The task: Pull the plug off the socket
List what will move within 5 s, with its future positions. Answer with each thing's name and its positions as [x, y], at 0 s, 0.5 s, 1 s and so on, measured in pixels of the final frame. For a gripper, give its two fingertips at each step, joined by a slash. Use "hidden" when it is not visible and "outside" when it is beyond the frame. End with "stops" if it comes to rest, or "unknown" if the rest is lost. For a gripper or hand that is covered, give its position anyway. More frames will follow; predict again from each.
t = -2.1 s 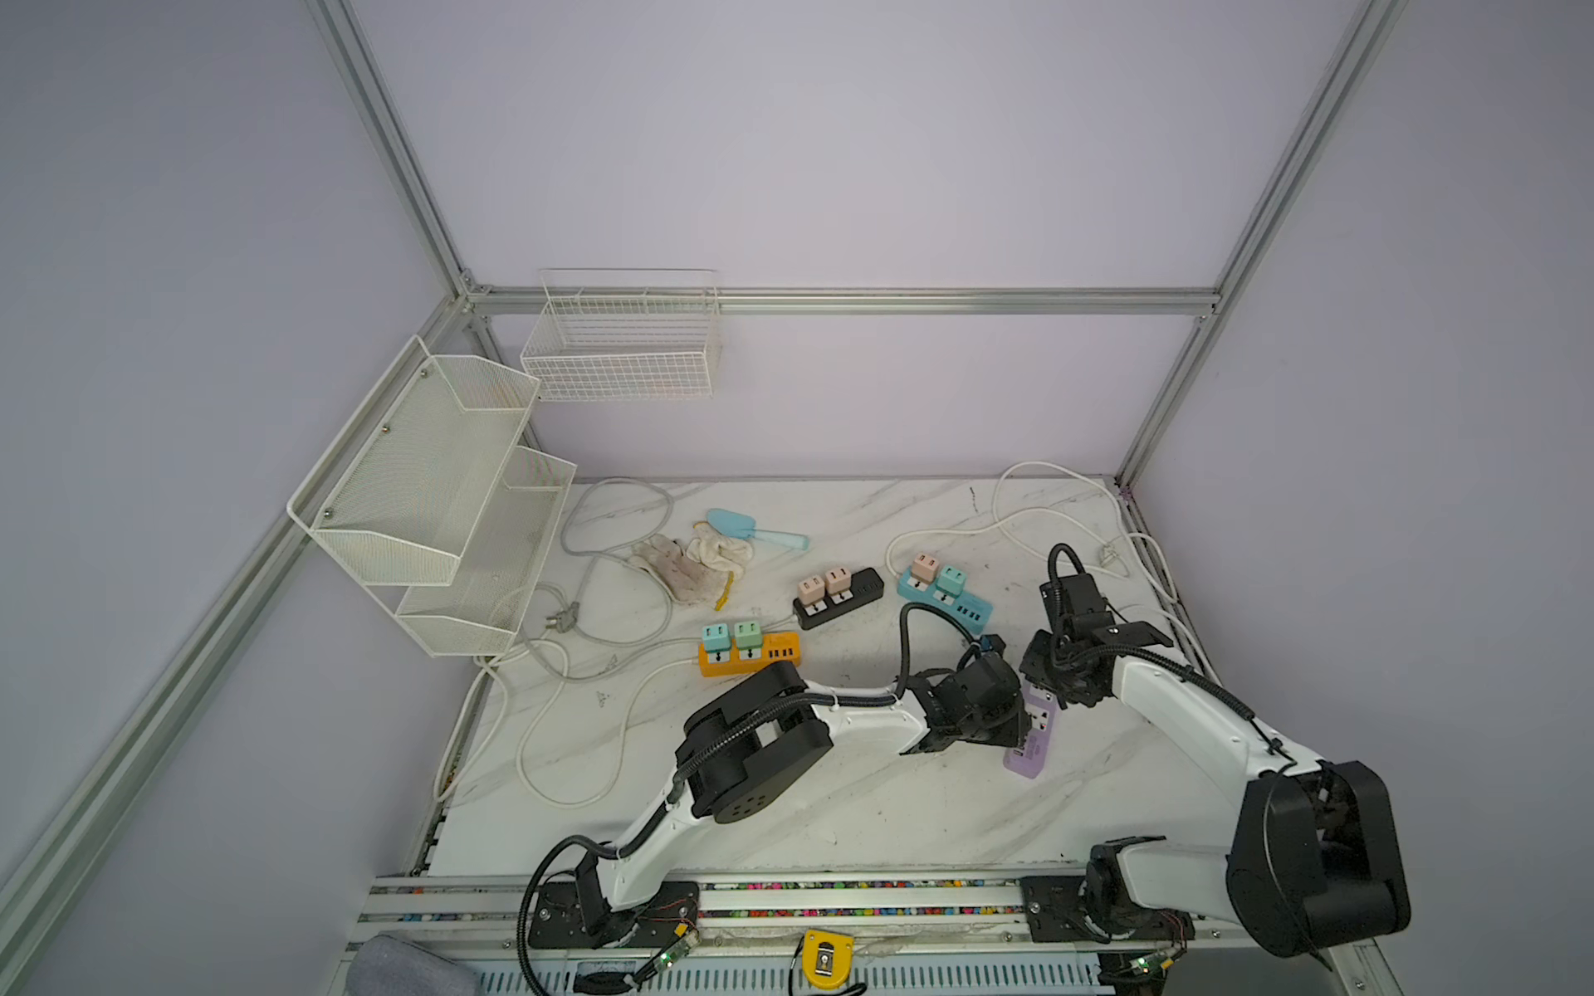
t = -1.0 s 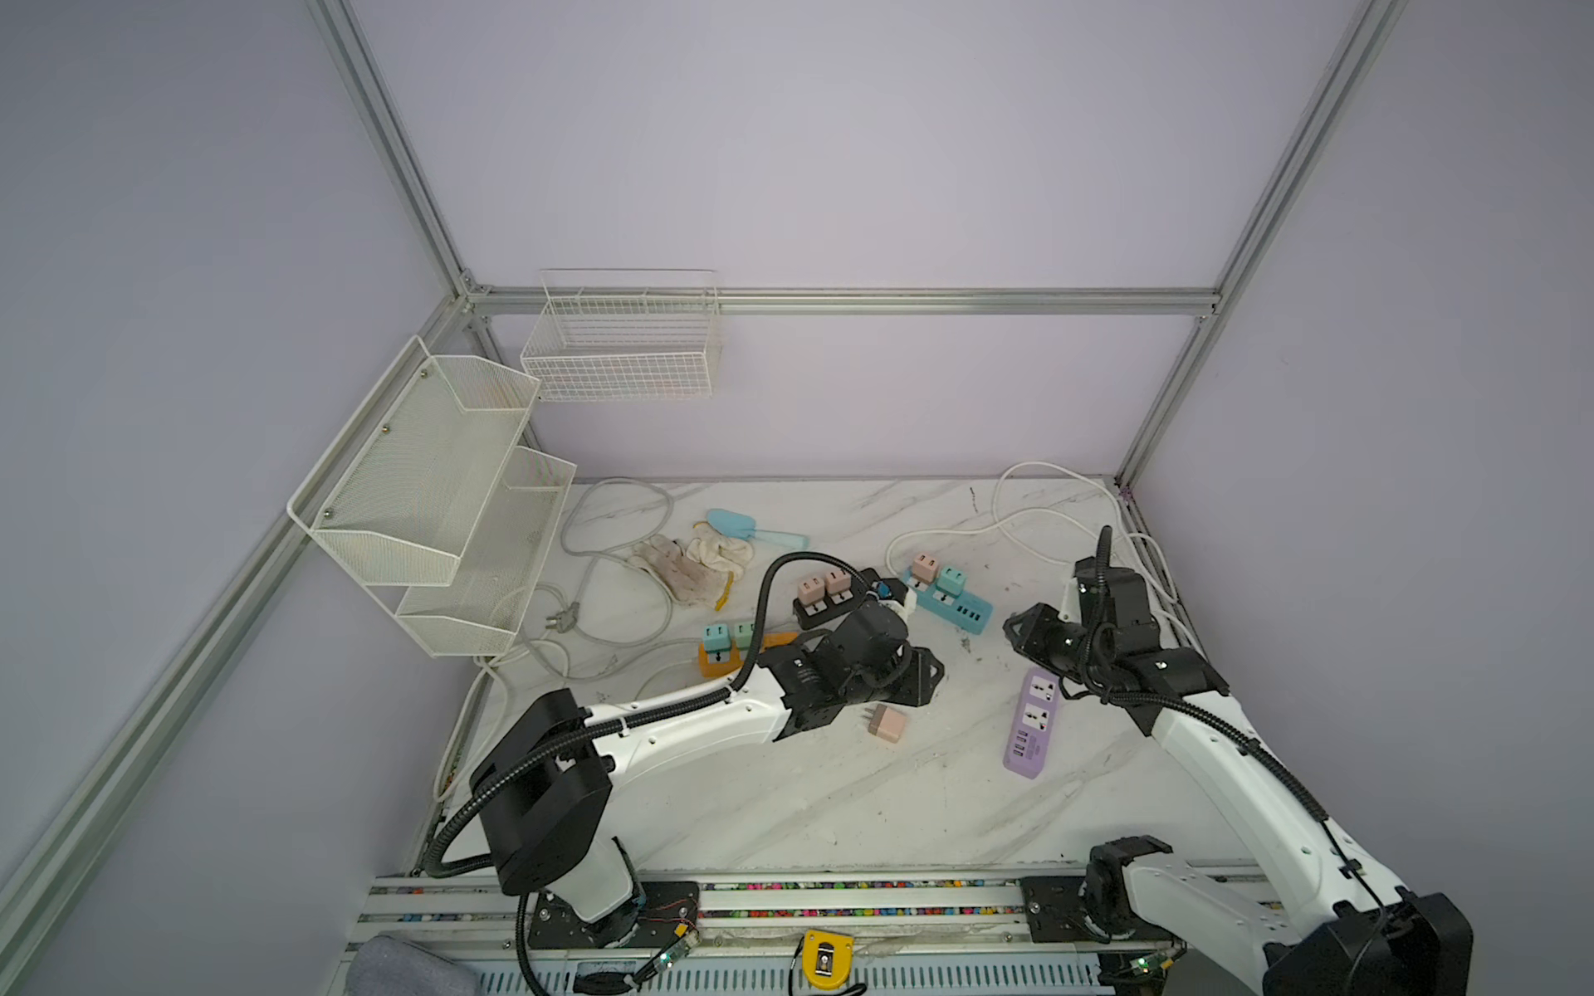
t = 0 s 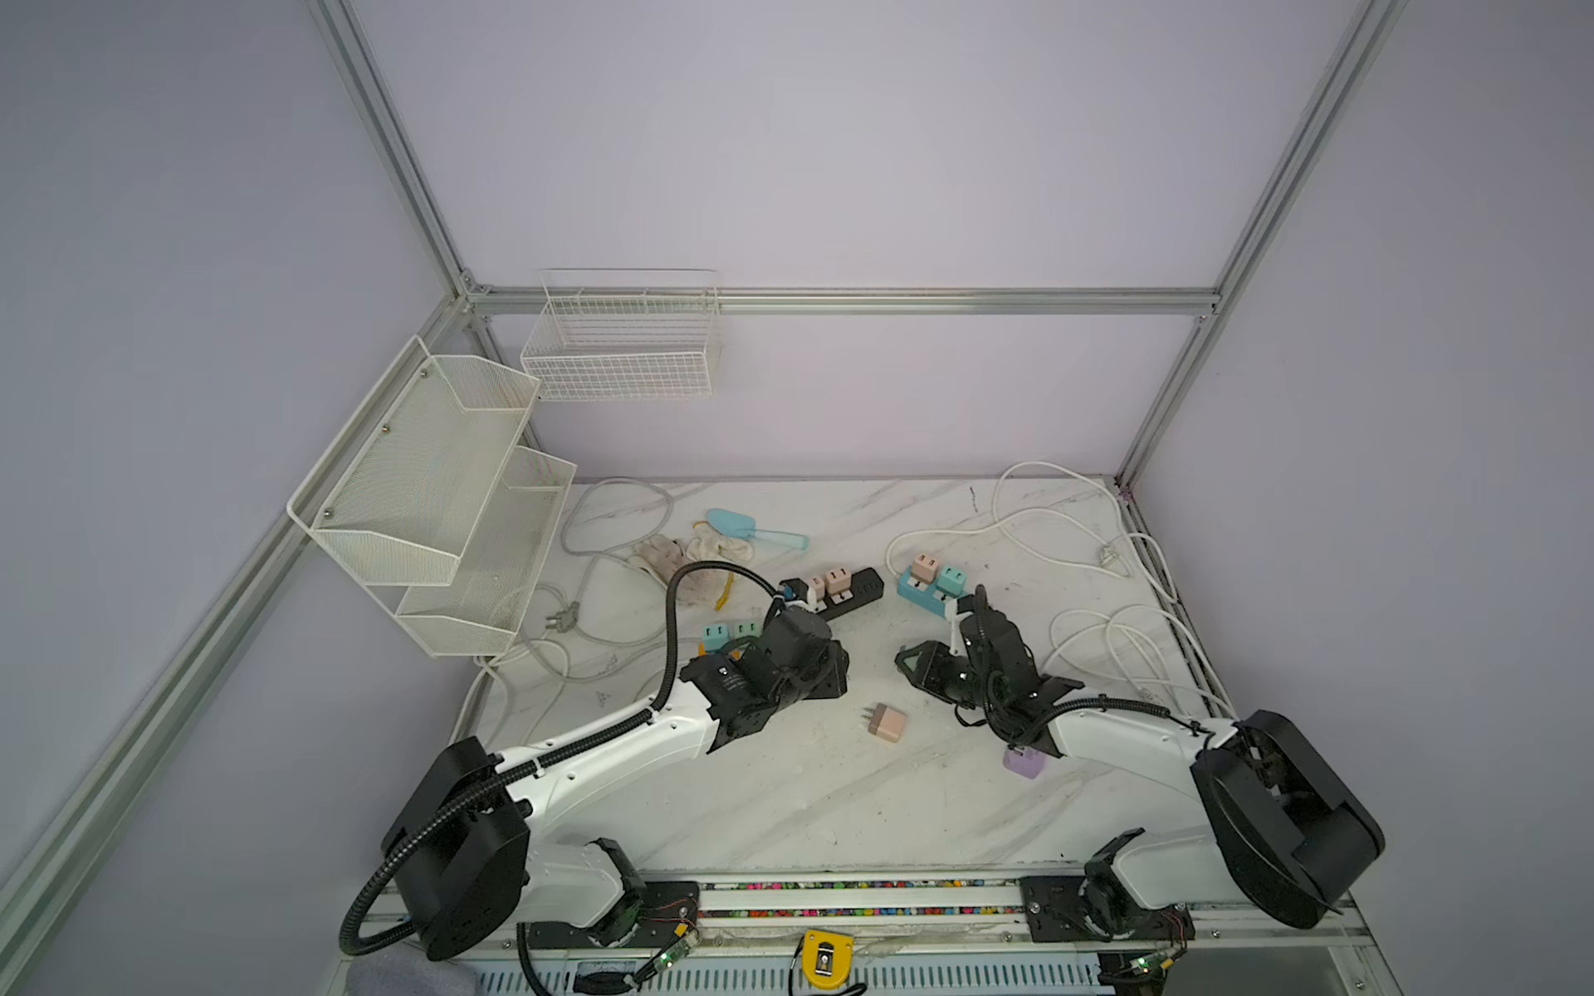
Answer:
teal plug: [949, 580] [949, 580] [949, 580] [949, 580] [949, 580] [949, 580] [944, 583] [917, 595] hidden hidden hidden
blue power strip: [944, 600] [944, 600] [944, 600] [944, 600] [941, 603] [941, 603] [936, 604] [909, 610] [907, 610] [912, 615] [953, 650]
robot's right gripper: [897, 660]/[909, 667] [887, 679]/[904, 688] [886, 679]/[921, 694] [928, 617]/[979, 639] [953, 583]/[1004, 601] [935, 581]/[981, 596] [935, 592]/[980, 605] [895, 633]/[939, 635] [891, 630]/[927, 630] [900, 631]/[928, 632] [942, 669]/[971, 676]

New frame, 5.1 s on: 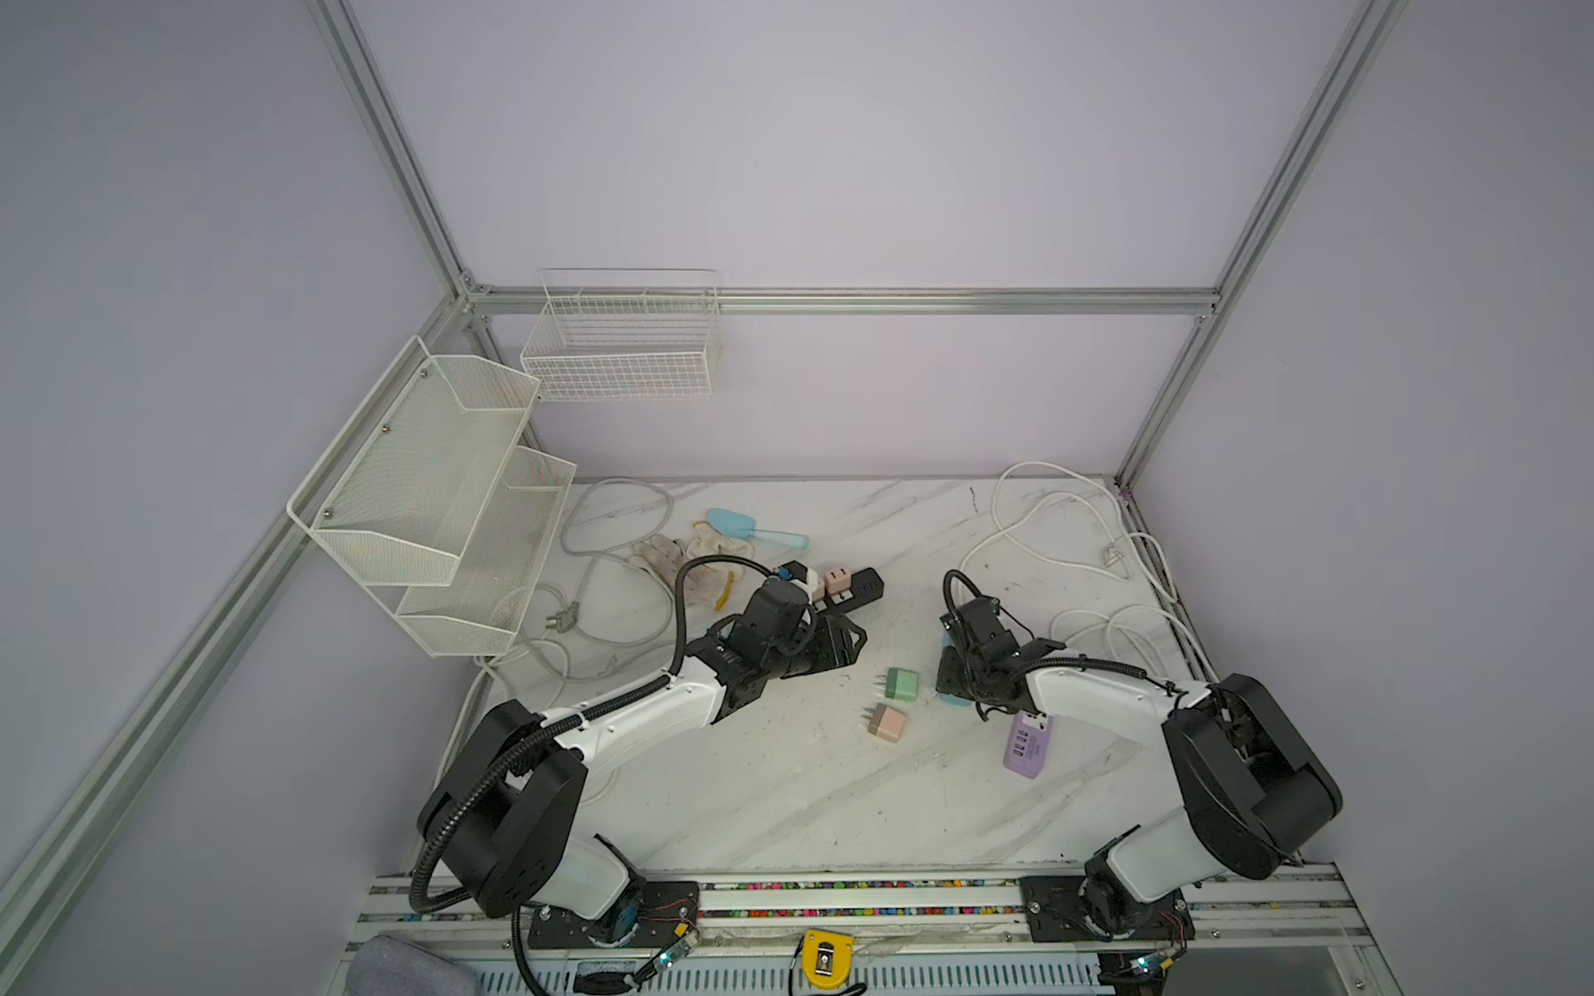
robot's left gripper: [833, 644]/[865, 635] [838, 645]/[873, 636] [877, 642]/[911, 635] [934, 636]/[959, 632] [947, 647]/[966, 644] [952, 650]/[966, 648] stops
robot's right gripper: [945, 672]/[974, 680] [952, 680]/[989, 691] [968, 632]/[1016, 652] [983, 630]/[1027, 645] [977, 643]/[1015, 655] [968, 651]/[1001, 660] [959, 660]/[987, 667] [966, 663]/[985, 667] stops

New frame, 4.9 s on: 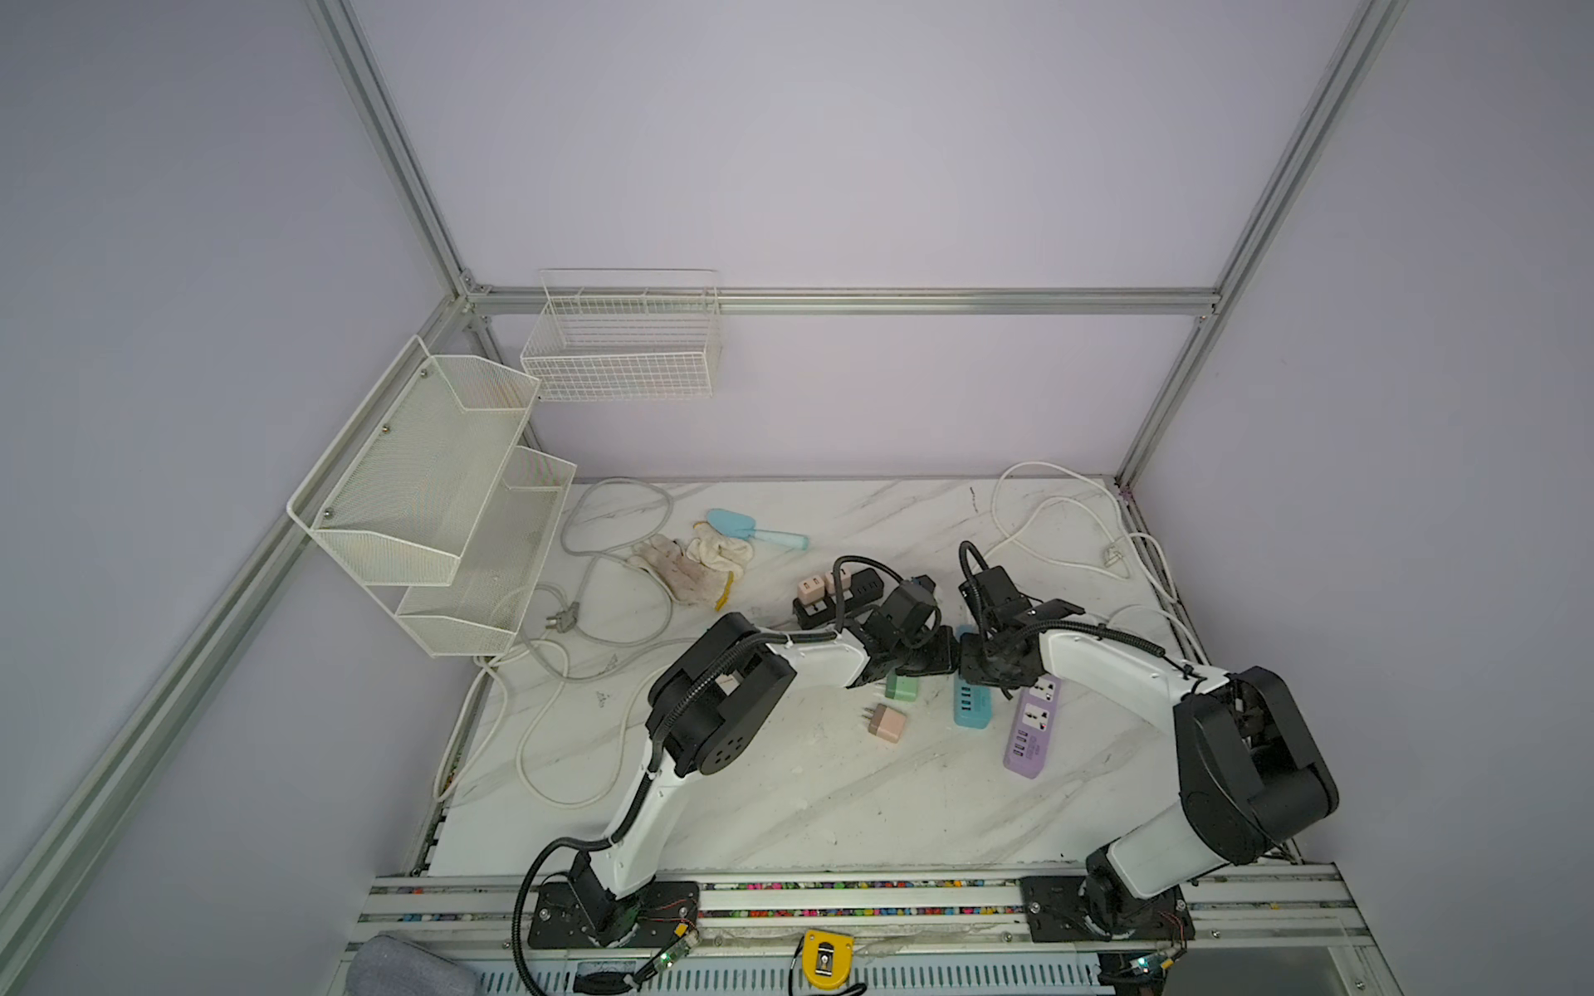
robot's left gripper: [958, 660]/[967, 659] [958, 661]/[966, 660] [958, 661]/[967, 660] [958, 661]/[967, 661] [959, 660]/[968, 659] [951, 638]/[965, 638] [903, 643]/[920, 641] [877, 647]/[899, 644] [864, 650]/[887, 648] stops
robot's right gripper: [969, 671]/[987, 673] [968, 670]/[986, 673] [969, 668]/[987, 670] [969, 668]/[987, 670] [983, 642]/[1001, 646] [984, 644]/[1002, 650] [949, 689]/[965, 695] [922, 712]/[937, 718] [912, 719]/[926, 725] stops

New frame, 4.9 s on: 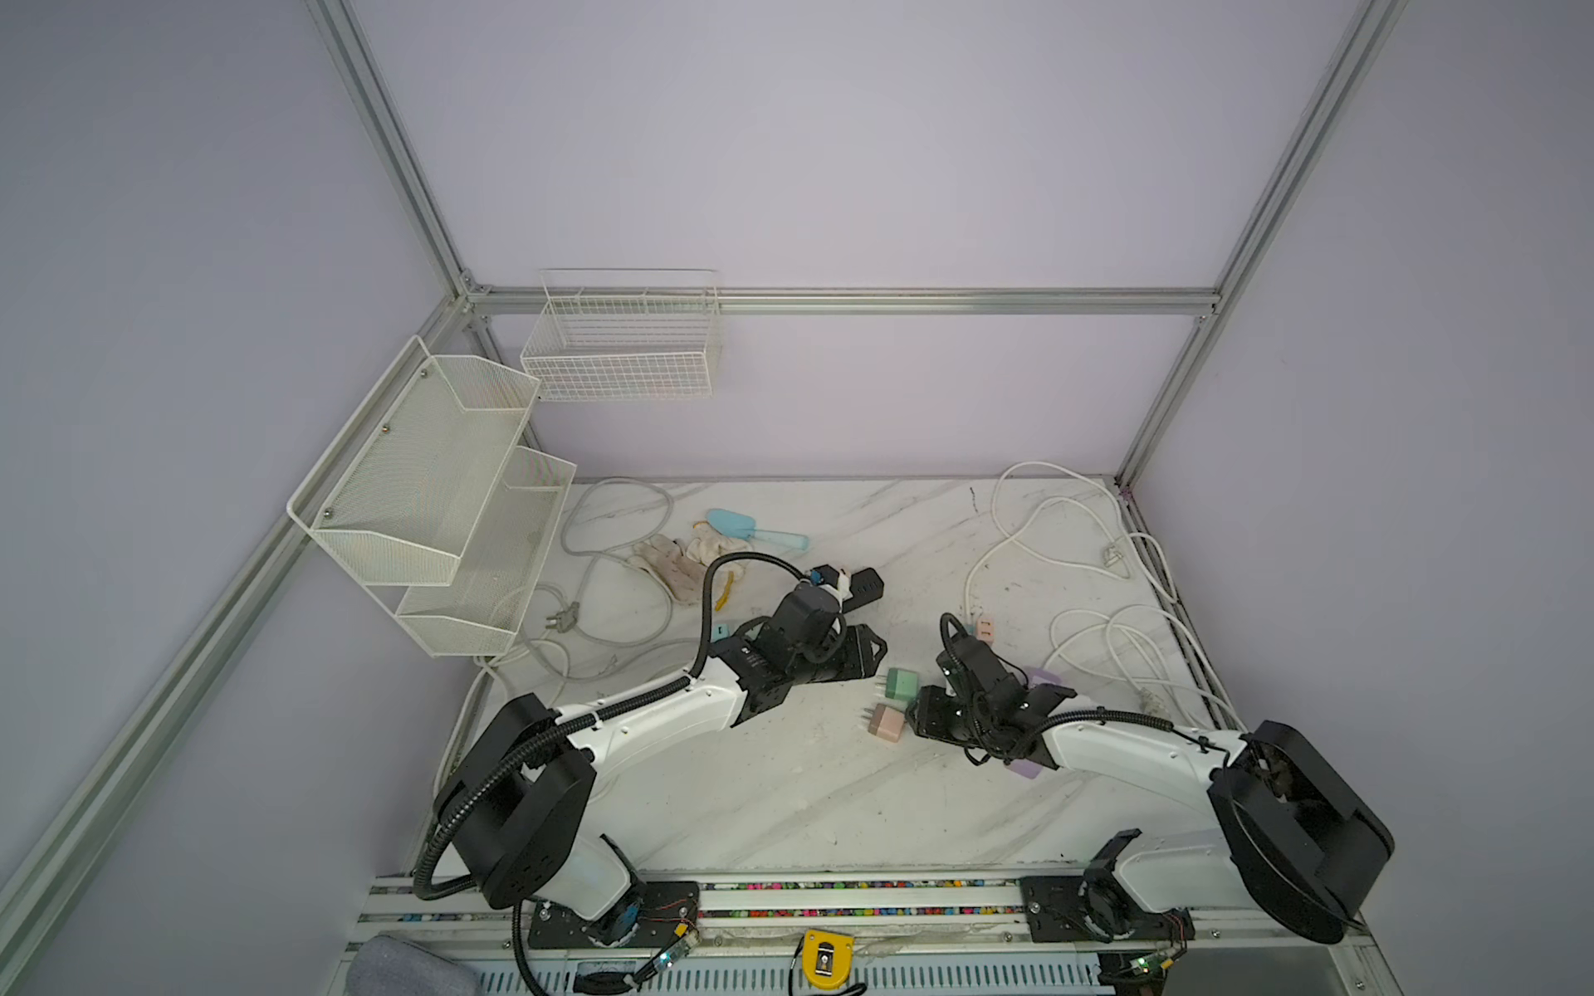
robot's left gripper: [862, 650]/[886, 647] [863, 651]/[887, 647] [871, 662]/[896, 659] [919, 649]/[944, 646] [949, 653]/[971, 649] [955, 657]/[972, 654] stops
robot's right gripper: [907, 714]/[932, 721] [913, 707]/[951, 717] [924, 657]/[968, 667] [980, 629]/[1026, 645] [986, 623]/[1026, 632] [973, 622]/[1008, 630] [967, 626]/[996, 632] [970, 636]/[990, 640] stops

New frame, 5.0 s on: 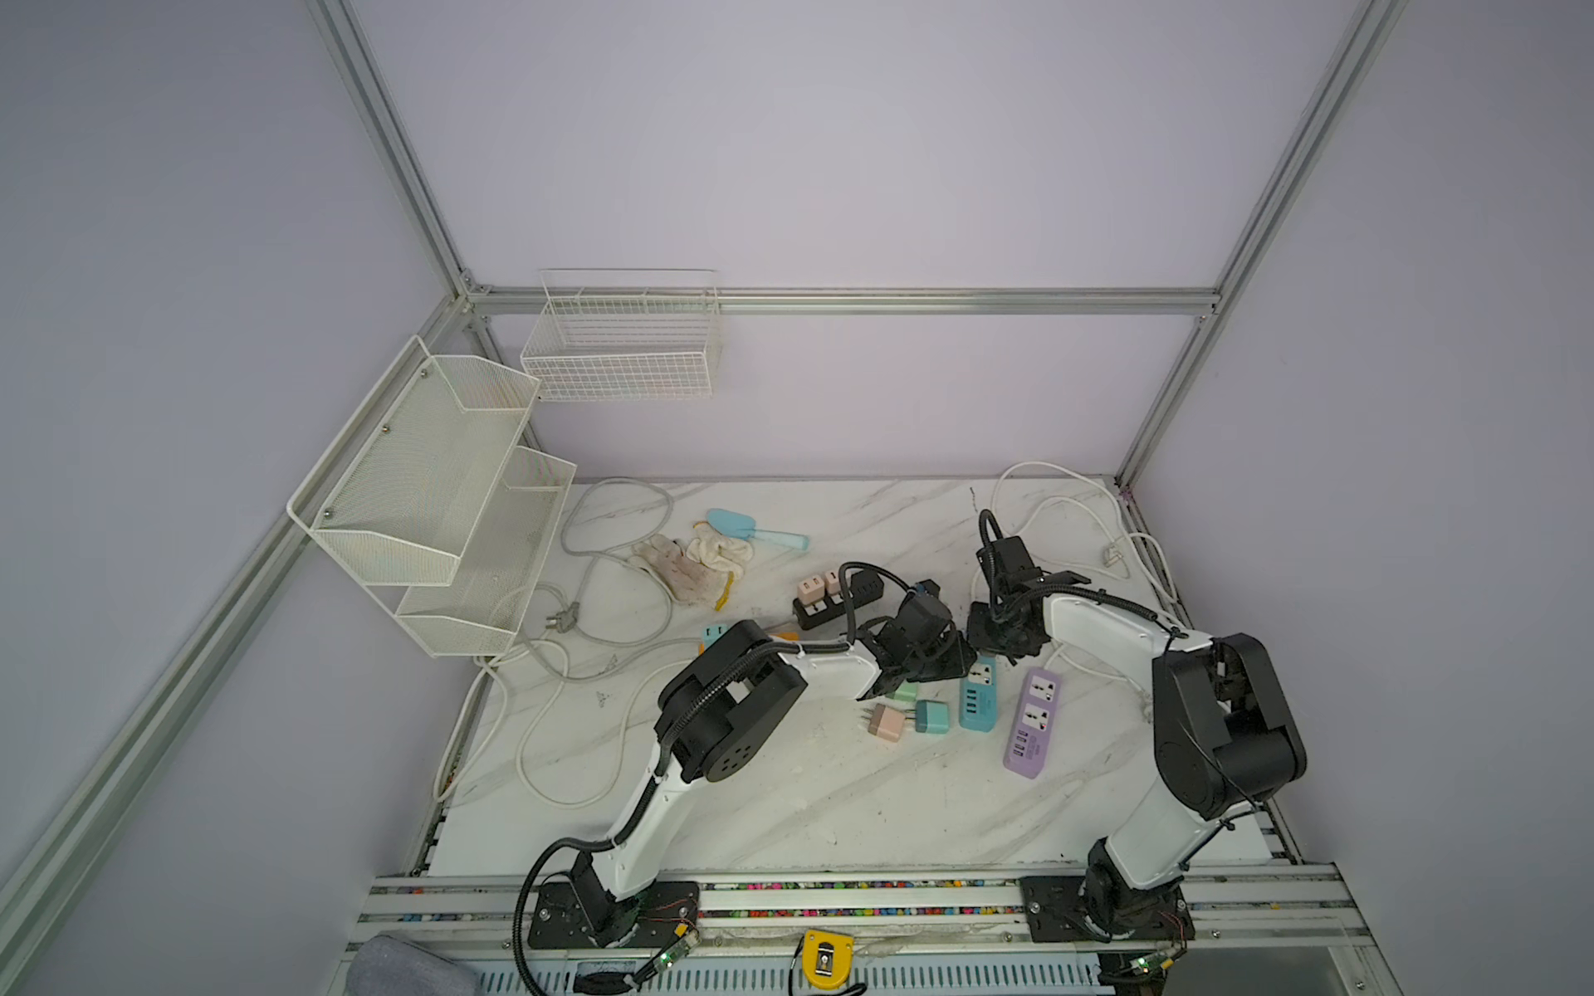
robot's left gripper: [965, 661]/[977, 659] [968, 664]/[980, 662] [966, 663]/[978, 661] [962, 652]/[979, 650] [884, 622]/[903, 619] [825, 641]/[849, 638] [791, 655]/[818, 651] stops
robot's right gripper: [977, 640]/[993, 643] [980, 639]/[997, 642] [993, 610]/[1010, 615] [1014, 600]/[1031, 606] [957, 635]/[972, 640] [875, 672]/[889, 676] [821, 709]/[836, 712] [815, 713]/[830, 715] [813, 712]/[832, 715] [816, 706]/[850, 711] [864, 608]/[897, 620]

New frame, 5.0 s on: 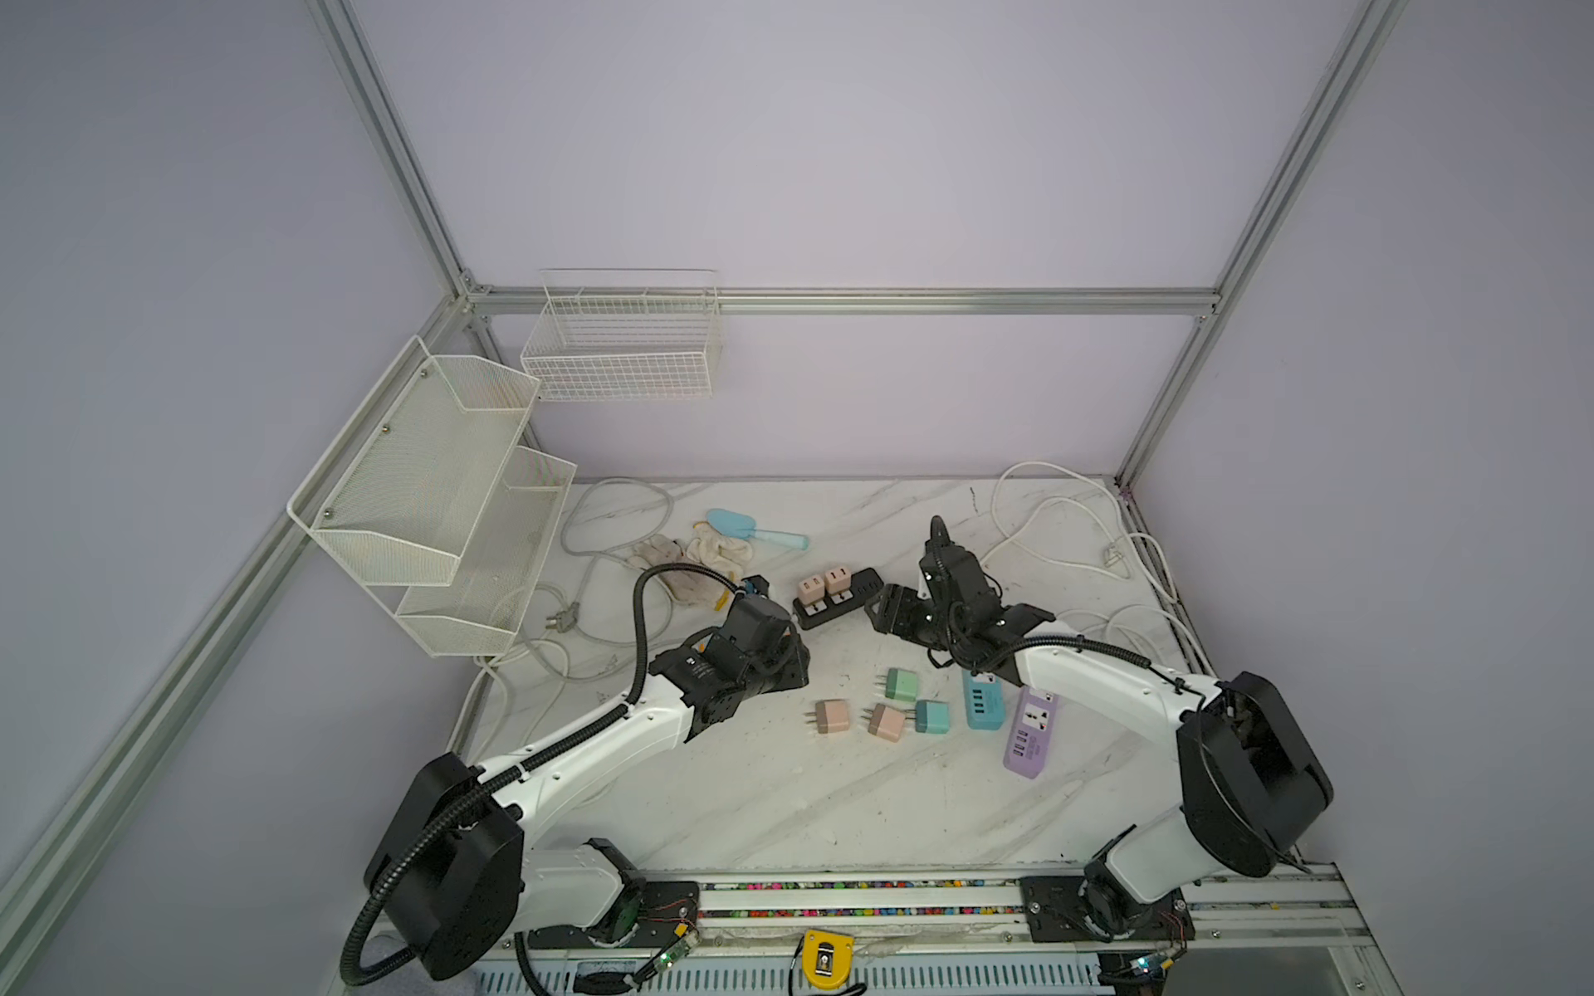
black power strip with pink plugs: [837, 598] [837, 598] [837, 598] [836, 602] [833, 613] [830, 625] [828, 626] [832, 627] [846, 632] [858, 639] [865, 642]
robot's left gripper: [782, 659]/[809, 654] [792, 642]/[817, 638] [795, 630]/[820, 624] [800, 628]/[826, 622] [801, 620]/[827, 613] [782, 624]/[809, 616] [769, 631]/[796, 622] [762, 629]/[790, 620] [768, 632]/[797, 622] [797, 645]/[823, 634] [804, 652]/[830, 641]
robot's right gripper: [864, 608]/[897, 619] [873, 566]/[897, 574] [855, 553]/[871, 558] [861, 571]/[871, 573] [864, 614]/[873, 614] [842, 618]/[870, 609] [837, 639]/[876, 618] [825, 644]/[858, 620] [838, 650]/[863, 633] [861, 663]/[888, 653] [859, 661]/[900, 649]

